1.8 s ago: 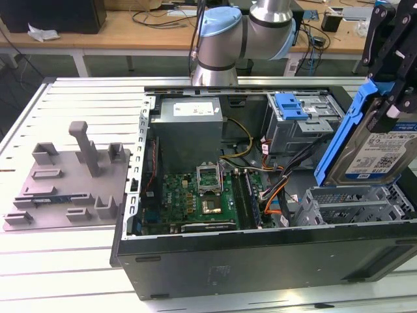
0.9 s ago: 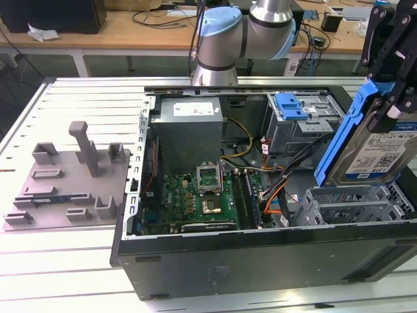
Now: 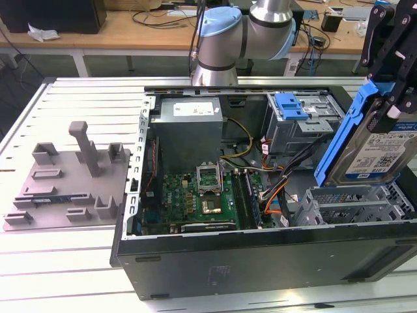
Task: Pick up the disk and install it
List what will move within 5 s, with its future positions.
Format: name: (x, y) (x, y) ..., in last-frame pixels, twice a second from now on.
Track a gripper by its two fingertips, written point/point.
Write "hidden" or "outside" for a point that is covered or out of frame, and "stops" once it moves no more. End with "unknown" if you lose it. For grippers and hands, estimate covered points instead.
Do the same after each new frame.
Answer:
hard disk in blue caddy: (383, 134) (384, 135) (384, 136) (384, 136) (385, 137) (385, 137) (385, 139) (384, 141) (383, 142) (382, 144) (381, 145)
gripper: (365, 112)/(377, 127) (365, 112)/(377, 127) (367, 112)/(379, 128) (366, 113)/(378, 128) (366, 114)/(378, 130) (367, 115)/(379, 131) (367, 117)/(378, 132) (366, 118)/(377, 133) (365, 120)/(376, 135) (364, 121)/(375, 137) (363, 123)/(374, 138)

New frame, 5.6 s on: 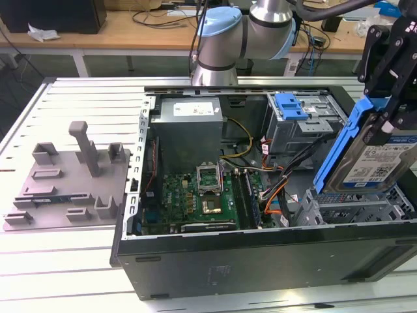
hard disk in blue caddy: (381, 147) (380, 148) (379, 148) (378, 150) (377, 152) (377, 153) (376, 154) (375, 156) (374, 158) (372, 160) (371, 163)
gripper: (362, 124)/(373, 140) (361, 126)/(372, 141) (361, 126)/(371, 142) (360, 128)/(371, 143) (359, 129)/(370, 145) (359, 131)/(369, 147) (359, 132)/(369, 148) (358, 134)/(368, 150) (357, 136)/(367, 152) (355, 139)/(365, 155) (353, 141)/(363, 157)

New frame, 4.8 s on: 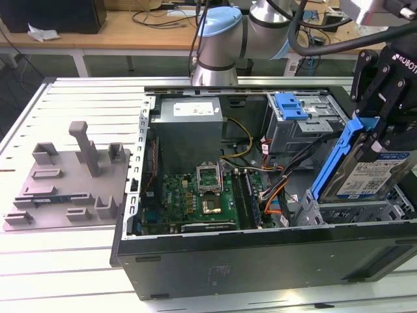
hard disk in blue caddy: (371, 162) (369, 164) (368, 167) (366, 169) (364, 172) (362, 174) (360, 177) (358, 179) (356, 181) (352, 187) (338, 207)
gripper: (354, 141)/(364, 156) (352, 143)/(362, 159) (350, 146)/(360, 162) (349, 149)/(358, 165) (347, 152)/(356, 167) (346, 154)/(355, 169) (344, 156)/(353, 172) (343, 159)/(351, 175) (341, 161)/(350, 177) (340, 163)/(348, 178) (339, 161)/(349, 180)

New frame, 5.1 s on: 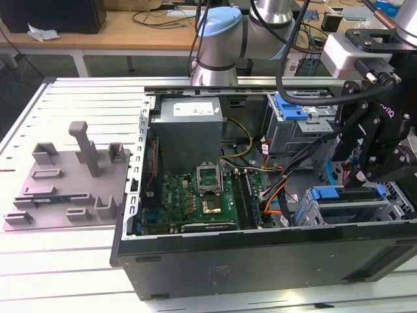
gripper: (339, 161)/(349, 180) (338, 159)/(351, 182) (338, 159)/(351, 182) (338, 159)/(351, 182) (338, 159)/(351, 182) (338, 159)/(351, 182) (337, 157)/(350, 179) (336, 151)/(350, 170) (338, 150)/(353, 166) (339, 147)/(354, 161) (336, 139)/(351, 152)

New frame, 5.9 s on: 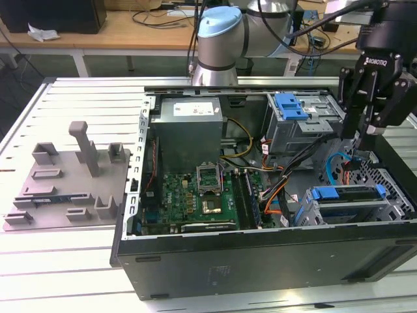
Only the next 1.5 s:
gripper: (344, 137)/(360, 148) (351, 140)/(366, 151) (353, 140)/(367, 151) (358, 140)/(373, 150)

